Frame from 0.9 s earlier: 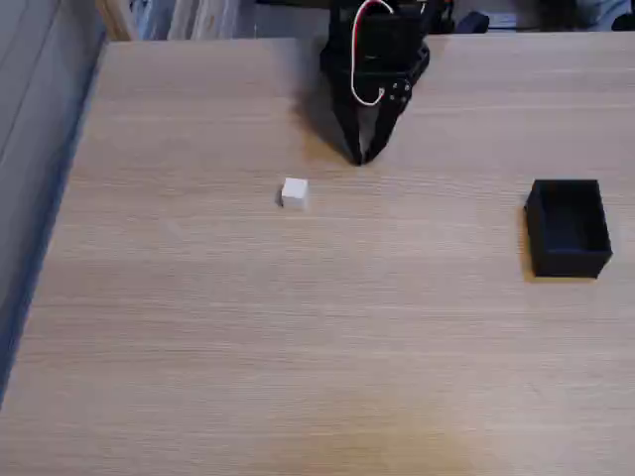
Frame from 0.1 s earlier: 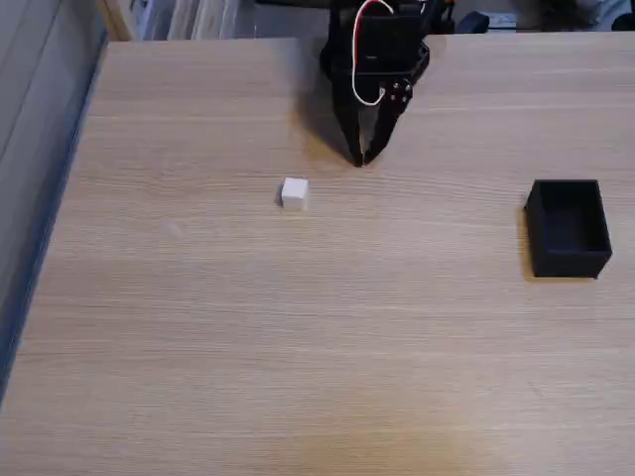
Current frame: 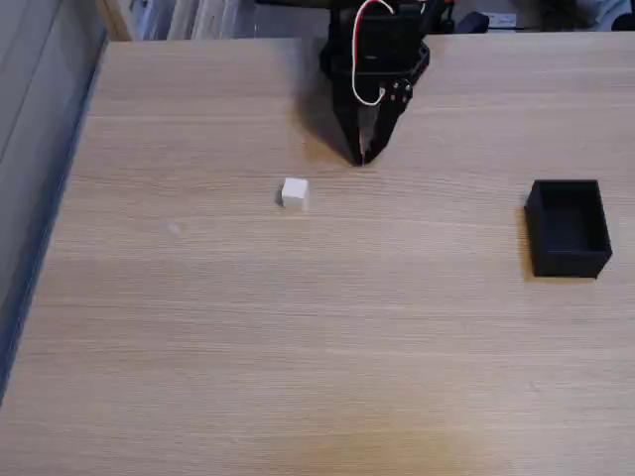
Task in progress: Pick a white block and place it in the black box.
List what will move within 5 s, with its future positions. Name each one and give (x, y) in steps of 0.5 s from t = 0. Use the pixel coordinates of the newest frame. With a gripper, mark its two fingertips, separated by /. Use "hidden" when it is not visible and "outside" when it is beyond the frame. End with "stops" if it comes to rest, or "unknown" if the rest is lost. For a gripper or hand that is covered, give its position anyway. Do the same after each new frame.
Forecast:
gripper: (364, 163)/(364, 163) (364, 163)/(364, 163) (364, 164)/(364, 163) (363, 146)/(363, 146) (337, 148)/(337, 148) (291, 157)/(311, 161) (289, 170)/(322, 176) (279, 183)/(312, 189) (279, 190)/(311, 197) (275, 201)/(295, 205) (275, 202)/(291, 204)

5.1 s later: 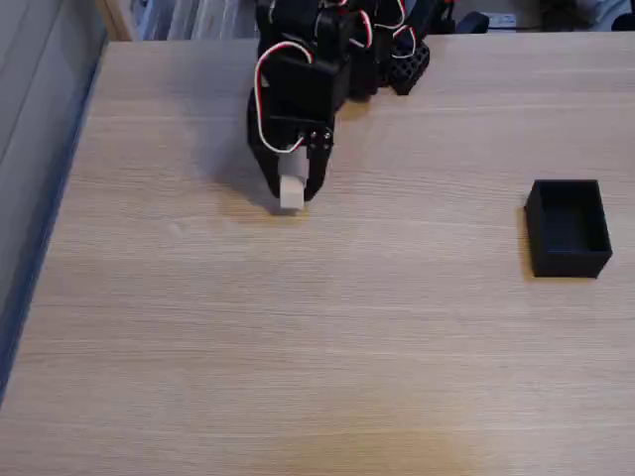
white block: (292, 192) (397, 190) (517, 185) (577, 169) (581, 187) (570, 214) (574, 223) (577, 231) (578, 236) stops
gripper: (284, 200)/(300, 202) (388, 203)/(404, 200) (507, 201)/(520, 194) (573, 182)/(583, 172) (577, 205)/(590, 196) (566, 219)/(590, 207) (550, 205)/(555, 203) (447, 177)/(447, 177) (376, 159)/(376, 159) (360, 162)/(360, 162) (360, 162)/(360, 162)

